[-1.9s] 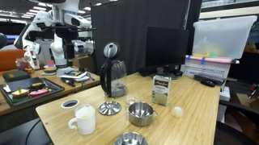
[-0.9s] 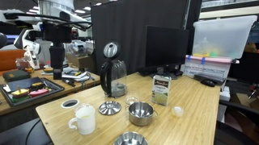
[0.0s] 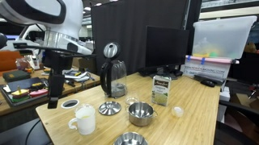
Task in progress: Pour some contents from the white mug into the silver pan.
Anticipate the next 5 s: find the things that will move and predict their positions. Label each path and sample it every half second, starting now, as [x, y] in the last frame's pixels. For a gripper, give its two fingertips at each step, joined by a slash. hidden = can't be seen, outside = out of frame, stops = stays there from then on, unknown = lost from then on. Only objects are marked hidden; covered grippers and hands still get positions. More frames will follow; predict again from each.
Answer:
white mug: [84, 120] [84, 120] [84, 120] [84, 120] [84, 120] [84, 120] [87, 119] [87, 118] [90, 111] [87, 111] [83, 110]
black robot gripper: [52, 108]/[54, 100] [51, 115]/[53, 104] [53, 120]/[52, 107] [55, 125]/[51, 110] [64, 135]/[58, 118] [69, 134]/[64, 122] [72, 129]/[71, 126] [72, 128]/[71, 126] [74, 119]/[74, 117] [70, 117]/[70, 115] [66, 114]/[66, 112]

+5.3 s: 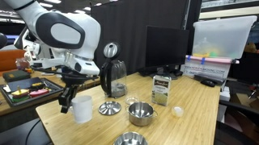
white mug: [81, 110] [85, 114] [85, 115] [90, 115] [98, 118] [106, 122] [105, 121] [105, 120] [105, 118] [106, 116] [104, 112]
black robot gripper: [64, 112]/[64, 110] [68, 114]/[67, 112] [68, 114]/[68, 112] [74, 112]/[74, 110] [82, 111]/[82, 109] [89, 109]/[89, 107] [89, 108]/[89, 106] [89, 107]/[89, 105] [90, 107]/[90, 105] [93, 107]/[93, 105] [91, 102]/[91, 99]

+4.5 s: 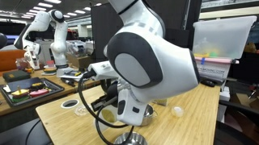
white mug: [106, 117] [104, 112] [106, 110] [109, 108] [107, 105] [103, 102] stops
black robot gripper: [93, 108]/[93, 105] [91, 102]/[91, 100] [96, 99]/[96, 97] [103, 97]/[102, 95] [103, 93]/[103, 90] [99, 88]/[99, 86] [98, 86]/[98, 84] [98, 86]/[99, 84] stops

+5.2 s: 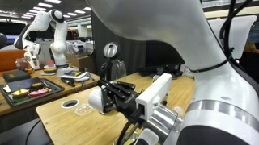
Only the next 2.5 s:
white mug: [103, 101] [105, 112] [102, 121] [98, 130] [97, 131] [96, 132]
black robot gripper: [101, 87]/[102, 85] [99, 97]/[99, 95] [89, 109]/[89, 106] [81, 123]/[81, 120] [78, 128]/[78, 125] [71, 134]/[76, 123]

